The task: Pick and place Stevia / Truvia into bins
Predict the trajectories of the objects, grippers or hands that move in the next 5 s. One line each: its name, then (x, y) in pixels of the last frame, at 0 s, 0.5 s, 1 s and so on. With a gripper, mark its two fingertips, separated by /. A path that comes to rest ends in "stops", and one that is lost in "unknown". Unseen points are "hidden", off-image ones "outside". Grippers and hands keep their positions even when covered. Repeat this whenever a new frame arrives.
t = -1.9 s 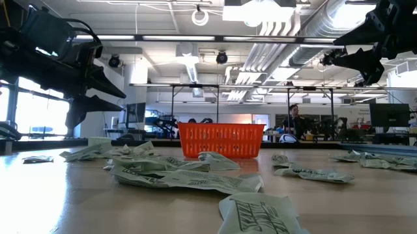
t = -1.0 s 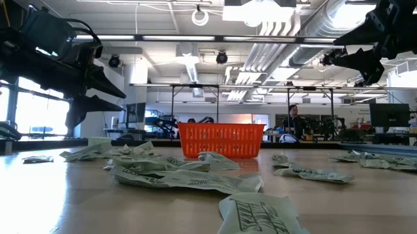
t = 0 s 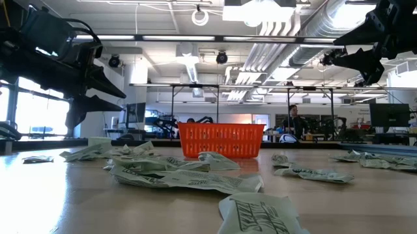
pale green sweetener packet: (351, 155) (351, 155) (351, 155) (351, 155) (351, 155) (351, 155) (350, 155) (349, 155) (311, 136) (273, 117) (235, 98)
robot's left gripper: (122, 110)/(127, 95) (122, 110)/(127, 95) (127, 98)/(130, 82) (129, 98)/(134, 83) (136, 50)/(134, 35) (137, 52)/(135, 35) (137, 56)/(135, 39) (137, 65)/(136, 48) stops
robot's right gripper: (334, 44)/(331, 62) (334, 44)/(331, 62) (334, 44)/(331, 62) (327, 47)/(330, 61) (323, 17)/(322, 38) (319, 103)/(329, 113) (352, 130)/(360, 133) (340, 156)/(351, 156) (342, 166)/(351, 165) (305, 132)/(305, 132) (232, 107)/(232, 107)

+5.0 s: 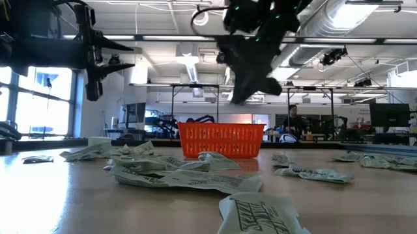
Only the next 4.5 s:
pale green sweetener packet: (123, 151) (123, 151) (123, 151) (123, 151) (123, 151) (138, 140) (163, 121) (188, 103) hidden hidden
robot's left gripper: (136, 65)/(135, 48) (125, 98)/(128, 82) (116, 108)/(126, 101) (117, 132)/(131, 128) (123, 136)/(136, 131) (120, 152)/(134, 149) (125, 153)/(127, 152) (187, 82)/(188, 81) (201, 124)/(209, 120) (153, 114)/(162, 112)
robot's right gripper: (232, 107)/(232, 107) (217, 100)/(229, 104) (254, 109)/(266, 106) (280, 112)/(294, 111) (282, 114)/(296, 113) (286, 115)/(300, 114) (287, 116)/(300, 113) (291, 83)/(307, 83) (299, 91)/(312, 90) (295, 106)/(306, 109)

